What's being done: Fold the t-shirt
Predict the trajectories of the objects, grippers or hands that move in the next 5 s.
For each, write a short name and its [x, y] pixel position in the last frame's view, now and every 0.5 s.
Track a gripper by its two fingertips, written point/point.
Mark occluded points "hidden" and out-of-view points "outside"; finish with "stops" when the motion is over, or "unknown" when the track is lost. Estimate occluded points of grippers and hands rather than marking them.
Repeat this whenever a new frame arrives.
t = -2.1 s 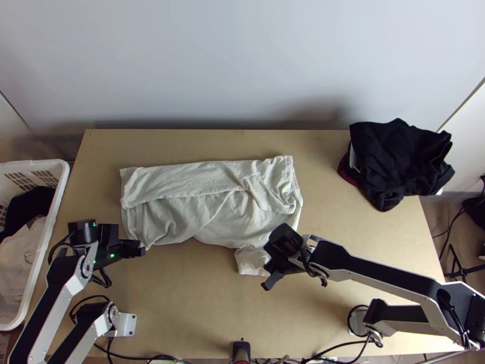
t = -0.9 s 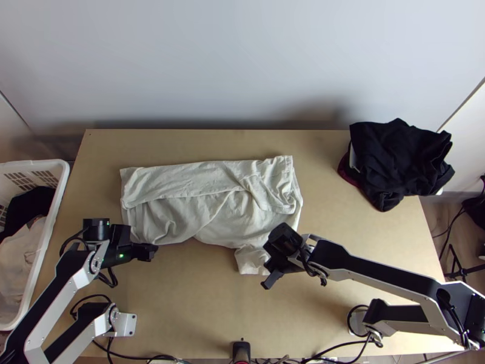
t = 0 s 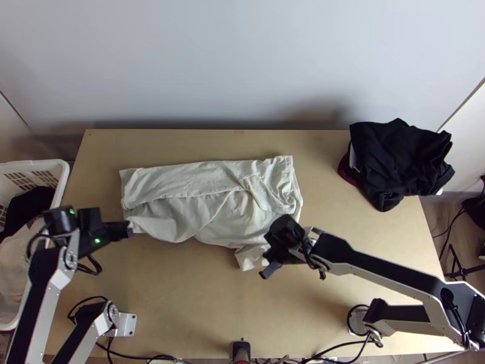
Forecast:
white t-shirt: [221, 205] [214, 197] [199, 182] [203, 181] [203, 184] [206, 183] [208, 183] [208, 183] [208, 183] [209, 183] [212, 182]
robot's left gripper: [129, 223]/[129, 223] [100, 191]/[100, 191] [86, 161]/[86, 161] [99, 166]/[99, 166] [105, 173]/[105, 173] [108, 183]/[123, 175] [100, 193]/[116, 183] [113, 196]/[127, 186] [120, 195]/[134, 186] [127, 192]/[139, 184] [139, 181]/[140, 181]
robot's right gripper: [263, 255]/[263, 255] [268, 209]/[269, 208] [286, 156]/[286, 156] [290, 147]/[290, 147] [289, 159]/[289, 159] [284, 174]/[297, 170] [290, 171]/[316, 164] [303, 167]/[331, 162] [313, 168]/[342, 163] [315, 169]/[344, 165] [317, 172]/[346, 168]

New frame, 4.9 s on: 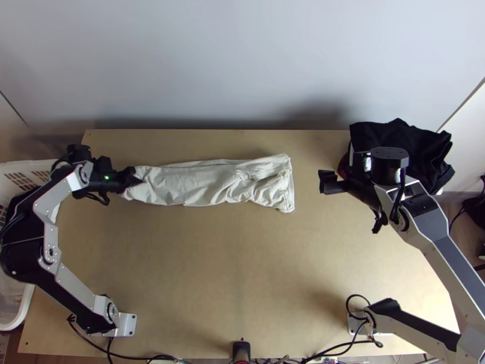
white t-shirt: [211, 183] [215, 181] [226, 181] [236, 180] [242, 181] [247, 182] [252, 182] [253, 180] stops
robot's left gripper: [141, 184]/[142, 184] [146, 173]/[147, 173] [178, 173]/[179, 173] [204, 174]/[204, 174] [227, 174]/[227, 174] [252, 174]/[253, 175] [267, 181]/[268, 181] [265, 168]/[265, 168] [267, 172]/[284, 174] [275, 171]/[297, 170] [270, 154]/[290, 145]
robot's right gripper: [317, 171]/[346, 167] [317, 179]/[346, 175] [321, 189]/[350, 186] [328, 195]/[356, 193] [333, 199]/[361, 198] [337, 203]/[366, 202] [340, 207]/[368, 207] [340, 210]/[368, 211] [339, 214]/[366, 214] [338, 218]/[365, 218] [335, 220]/[362, 219]

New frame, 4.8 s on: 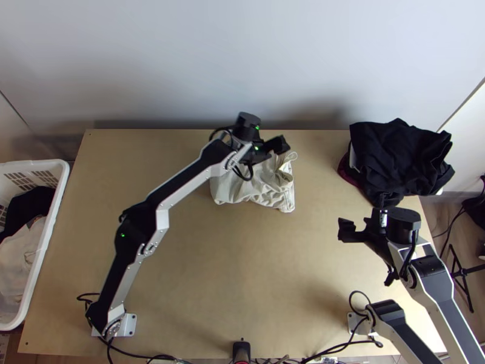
white t-shirt: [254, 179] [257, 179] [257, 179] [257, 179] [257, 180] [257, 180] [267, 180] [271, 179] stops
robot's left gripper: [272, 158]/[292, 150] [248, 149]/[268, 145] [200, 156]/[221, 158] [169, 172]/[191, 176] [152, 180]/[175, 183] [139, 186]/[162, 187] [135, 189]/[158, 189] [133, 192]/[157, 193] [125, 196]/[149, 196] [115, 197]/[139, 196] [109, 198]/[133, 196]
robot's right gripper: [337, 219]/[364, 219] [328, 214]/[355, 211] [304, 194]/[330, 188] [267, 183]/[291, 175] [253, 171]/[255, 170] [265, 178]/[265, 178] [289, 176]/[289, 176] [266, 180]/[280, 174] [257, 206]/[280, 193] [266, 228]/[280, 204] [266, 226]/[274, 201]

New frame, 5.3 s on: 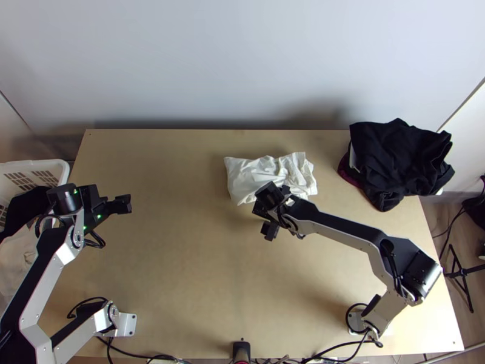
white t-shirt: [271, 179] [272, 176] [272, 172] [272, 168] [274, 155] [313, 124] [371, 108] [421, 114] [424, 133] [407, 152] [402, 158]
robot's left gripper: [108, 199]/[131, 196] [106, 197]/[130, 195] [108, 195]/[131, 192] [107, 194]/[130, 192] [107, 194]/[130, 192] [107, 195]/[130, 193] [108, 201]/[132, 199] [109, 203]/[133, 202] [107, 209]/[131, 208] [106, 215]/[130, 213] [106, 218]/[130, 216]
robot's right gripper: [267, 220]/[275, 197] [268, 208]/[277, 185] [272, 187]/[280, 168] [275, 167]/[276, 164] [277, 145]/[279, 143] [318, 111]/[321, 109] [383, 96]/[387, 94] [438, 108]/[442, 106] [437, 125]/[441, 123] [391, 157]/[394, 155] [388, 174]/[391, 172]

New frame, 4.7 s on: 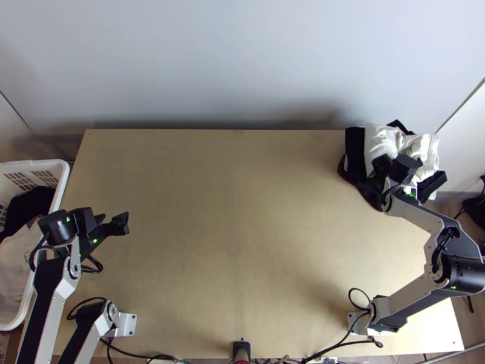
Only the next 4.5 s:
robot's left gripper: [106, 216]/[130, 214] [106, 219]/[130, 217] [107, 227]/[131, 226] [106, 224]/[131, 224] [104, 222]/[129, 222] [108, 219]/[133, 221] [99, 216]/[126, 220] [95, 212]/[122, 215] [102, 221]/[128, 222] [98, 226]/[125, 224]
robot's right gripper: [386, 165]/[389, 163] [386, 175]/[399, 169] [377, 170]/[406, 157] [371, 188]/[405, 180] [363, 200]/[396, 201] [366, 205]/[397, 208] [376, 211]/[409, 213] [365, 215]/[399, 213] [347, 223]/[378, 218] [345, 226]/[375, 222]

